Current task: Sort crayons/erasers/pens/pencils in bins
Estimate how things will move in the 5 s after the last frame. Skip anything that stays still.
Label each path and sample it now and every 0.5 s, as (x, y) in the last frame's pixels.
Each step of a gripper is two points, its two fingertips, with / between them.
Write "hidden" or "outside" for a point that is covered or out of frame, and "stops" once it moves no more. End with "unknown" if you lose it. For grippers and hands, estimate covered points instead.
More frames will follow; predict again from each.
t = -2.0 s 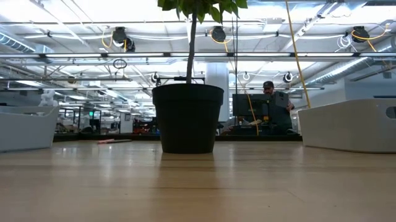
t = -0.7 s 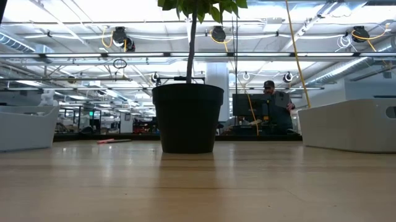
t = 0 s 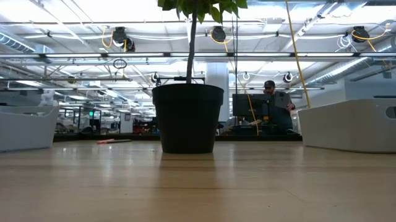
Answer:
robot's left gripper: outside outside outside outside (125, 23)/(132, 15) (161, 70)/(166, 63) (178, 107)/(182, 103) (195, 128)/(201, 126) (205, 134)/(210, 131) (201, 138)/(202, 138) (197, 140)/(197, 140)
robot's right gripper: outside outside outside outside outside outside outside/(232, 7) (234, 21)/(237, 30) (235, 23)/(238, 32) (234, 22)/(238, 31) (234, 20)/(238, 30)

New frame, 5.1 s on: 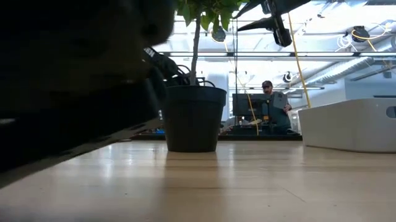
robot's left gripper: (196, 141)/(196, 141) (193, 127)/(193, 127) (199, 136)/(200, 136) (199, 139)/(198, 140) (199, 140)/(199, 141) (189, 119)/(189, 119) (198, 138)/(197, 139) (197, 142)/(194, 143) (189, 144)/(189, 144) (181, 134)/(181, 134) (192, 137)/(187, 139)
robot's right gripper: (234, 20)/(238, 30) (234, 19)/(238, 29) (234, 20)/(238, 29) (234, 19)/(238, 28) (229, 5)/(232, 16) (232, 17)/(235, 26) (236, 26)/(240, 35) (236, 26)/(240, 35) (245, 7)/(248, 16) (249, 8)/(251, 18) (249, 7)/(252, 16)

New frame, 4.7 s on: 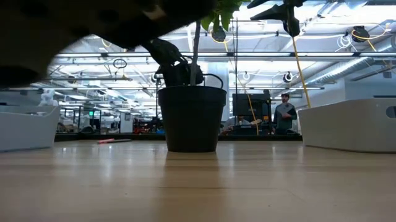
robot's left gripper: (188, 132)/(187, 132) (189, 141)/(184, 143) (177, 145)/(175, 145) (165, 119)/(165, 119) (157, 13)/(157, 13) outside outside outside outside outside outside
robot's right gripper: (249, 9)/(252, 18) (249, 7)/(252, 17) (250, 7)/(252, 17) (250, 8)/(252, 17) outside outside outside outside outside outside outside

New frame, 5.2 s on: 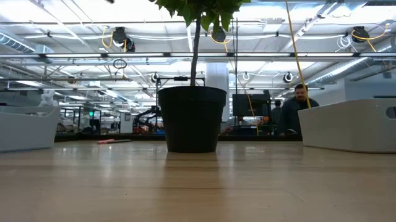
robot's left gripper: (116, 2)/outside (97, 36)/(110, 35) (83, 62)/(96, 63) (90, 102)/(106, 104) (105, 131)/(121, 134) (107, 118)/(116, 120) (108, 128)/(121, 126) (100, 142)/(115, 141) (98, 148)/(101, 148) (97, 144)/(101, 144) (98, 135)/(102, 136)
robot's right gripper: outside outside outside outside outside outside/(350, 12) (347, 3)/(351, 20) outside/(343, 9) outside outside outside

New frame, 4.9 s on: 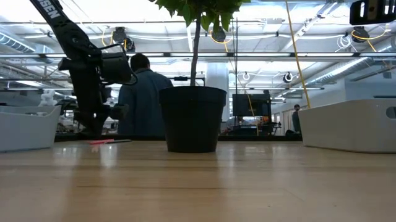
robot's left gripper: (98, 136)/(101, 136) (98, 130)/(101, 131) (90, 132)/(101, 130) (88, 142)/(99, 142) (88, 144)/(93, 144) (96, 145)/(99, 145) (96, 143)/(104, 143) (103, 148)/(112, 148) (104, 151)/(111, 151) (106, 151)/(108, 151) (107, 146)/(108, 146)
robot's right gripper: outside outside outside outside outside/(298, 13) (291, 7)/(291, 23) (286, 29)/(286, 43) (277, 35)/(276, 50) (276, 36)/(276, 50) (273, 33)/(272, 46) (273, 25)/(271, 38)

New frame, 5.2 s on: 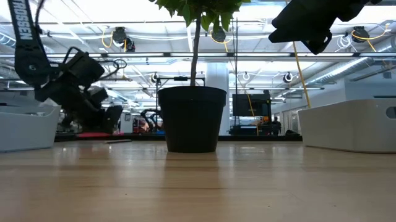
pink pen: (99, 134) (113, 87) (127, 40) hidden hidden hidden hidden hidden hidden hidden (317, 56)
robot's left gripper: (112, 136)/(113, 136) (120, 122)/(121, 122) (147, 56)/(147, 55) outside outside outside outside outside outside outside outside
robot's right gripper: (273, 26)/(271, 38) (274, 22)/(272, 35) outside/(280, 2) outside outside outside outside outside outside outside (303, 52)/(304, 52)

